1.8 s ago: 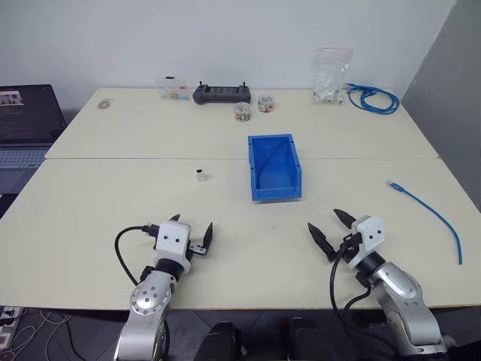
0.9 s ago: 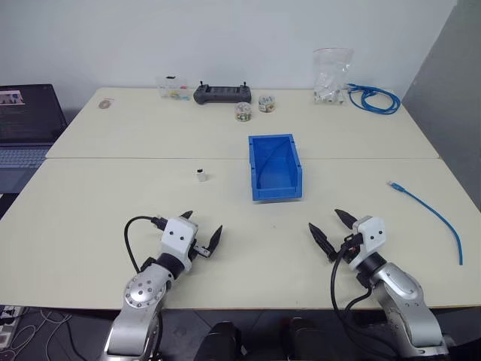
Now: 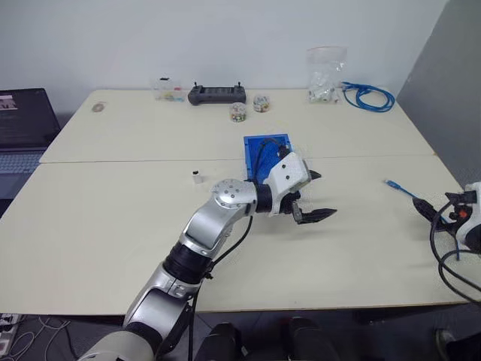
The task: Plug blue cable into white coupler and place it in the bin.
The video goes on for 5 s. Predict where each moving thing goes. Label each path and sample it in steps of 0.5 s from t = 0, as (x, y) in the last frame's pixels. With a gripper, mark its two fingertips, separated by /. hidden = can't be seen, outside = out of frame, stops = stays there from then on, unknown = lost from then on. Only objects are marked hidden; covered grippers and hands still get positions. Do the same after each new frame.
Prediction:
short blue ethernet cable: (435, 214) (430, 212) (424, 211) (405, 211) (339, 218) (301, 224) (301, 226) (301, 227) (306, 227) (314, 228) (343, 200)
left gripper: (322, 176)/(337, 210) (324, 180)/(338, 215) (327, 185)/(339, 220) (285, 191)/(299, 226) (224, 208)/(240, 238) (210, 217)/(224, 245) (221, 217)/(233, 244) (233, 217)/(241, 242) (243, 227)/(247, 242) (252, 236)/(254, 242) (271, 227)/(272, 230)
right gripper: (412, 198)/(445, 193) (414, 208)/(434, 204) (417, 214)/(424, 211) (401, 211)/(402, 208) (333, 216)/(333, 214) (295, 226)/(296, 219) (293, 235)/(296, 220) (292, 244)/(295, 220) (290, 254)/(294, 227) (289, 263)/(293, 235) (286, 248)/(292, 225)

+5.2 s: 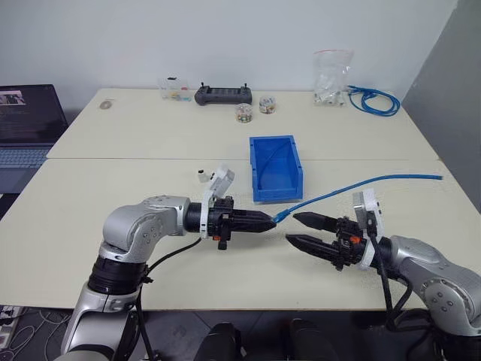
short blue ethernet cable: (355, 186) (352, 186) (355, 181) (357, 178) (350, 181) (355, 179) (354, 174) (353, 171) (353, 172) (364, 179) (353, 192)
small white coupler: (201, 176) (201, 176) (201, 176) (201, 176) (198, 176) (201, 175) hidden hidden hidden hidden (260, 231)
left gripper: (276, 221)/(276, 224) (274, 223)/(274, 226) (275, 224)/(275, 227) (276, 223)/(276, 226) (231, 216)/(243, 230) (174, 197)/(207, 201) (180, 185)/(213, 185) (184, 178)/(216, 176) (197, 179)/(206, 179) (210, 204)/(216, 207) (264, 235)/(268, 241)
right gripper: (285, 235)/(292, 215) (277, 219)/(283, 205) (276, 214)/(279, 206) (277, 210)/(278, 207) (274, 216)/(276, 213) (280, 209)/(281, 206) (278, 204)/(279, 201) (277, 202)/(278, 199) (276, 203)/(278, 200) (286, 212)/(289, 209) (283, 227)/(285, 223)

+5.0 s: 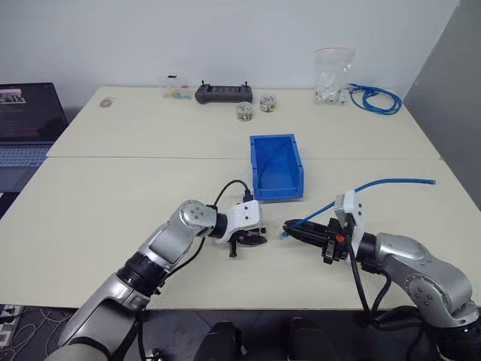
short blue ethernet cable: (353, 192) (334, 190) (316, 192) (297, 193) (291, 193) (286, 193) (283, 193) (283, 196) (291, 193) (341, 129) (264, 120)
small white coupler: (260, 231) (262, 232) (262, 232) (262, 233) (263, 234) (264, 234) (260, 236) (262, 238) (260, 238) (275, 176) (261, 174)
left gripper: (264, 235)/(268, 241) (265, 236)/(269, 241) (265, 237)/(269, 242) (265, 238)/(268, 243) (266, 238)/(270, 243) (267, 238)/(271, 243) (263, 240)/(267, 245) (265, 242)/(268, 247) (257, 229)/(262, 247) (231, 176)/(247, 204) (233, 162)/(253, 185)
right gripper: (283, 227)/(285, 223) (275, 225)/(276, 221) (268, 226)/(269, 221) (261, 226)/(262, 222) (261, 227)/(263, 223) (261, 227)/(262, 223) (258, 229)/(259, 224) (259, 232)/(260, 228) (259, 230)/(260, 225) (280, 162)/(282, 159) (272, 147)/(280, 141)

